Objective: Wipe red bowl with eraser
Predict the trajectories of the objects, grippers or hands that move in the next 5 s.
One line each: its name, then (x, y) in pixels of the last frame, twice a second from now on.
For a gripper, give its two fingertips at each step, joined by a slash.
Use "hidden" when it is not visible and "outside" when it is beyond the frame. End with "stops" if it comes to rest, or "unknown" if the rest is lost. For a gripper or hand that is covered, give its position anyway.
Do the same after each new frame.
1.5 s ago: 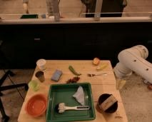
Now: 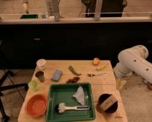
robot's right gripper: (118, 89)/(113, 72) (118, 89)/(113, 72) (118, 89)/(113, 72) (119, 95)/(111, 78) (118, 101)/(108, 83) (117, 104)/(105, 87) (117, 104)/(105, 87) (120, 104)/(107, 88) (118, 105)/(103, 90) (115, 106)/(101, 91) (115, 107)/(103, 90)

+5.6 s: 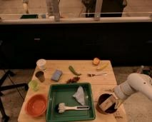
wooden-backed eraser: (108, 103) (107, 103) (107, 102) (108, 101) (108, 99) (101, 97) (88, 96) (84, 96) (82, 95) (72, 94) (59, 95)
robot's right gripper: (115, 108)/(105, 91) (112, 104)/(106, 95) (109, 100)/(108, 99) (109, 99)/(108, 98) (110, 95)/(110, 94) (106, 92)/(106, 91) (92, 91)/(92, 90) (86, 91)/(85, 90) (86, 91)/(85, 90) (75, 88)/(74, 88) (59, 89)/(58, 89)

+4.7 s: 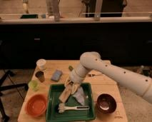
wooden-backed eraser: (66, 94) (54, 95) (48, 96) (44, 98) (42, 100) (41, 101) (39, 103) (38, 105) (37, 105) (39, 103) (38, 101)
robot's right gripper: (68, 89)/(67, 88) (55, 90)/(54, 89) (48, 90)/(47, 89) (44, 93)/(43, 92) (42, 95)/(41, 94) (41, 95)/(41, 94) (37, 96)/(36, 95) (38, 99)/(37, 99) (37, 100)/(37, 99) (40, 98)/(39, 98) (39, 95)/(38, 95)

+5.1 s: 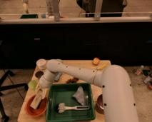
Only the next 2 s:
wooden-backed eraser: (37, 100) (33, 103) (36, 103) (37, 100) (34, 99)
robot's right gripper: (38, 95)/(37, 94) (33, 97)/(32, 96) (37, 98)/(36, 98) (39, 95)/(38, 95) (34, 93)/(33, 93)

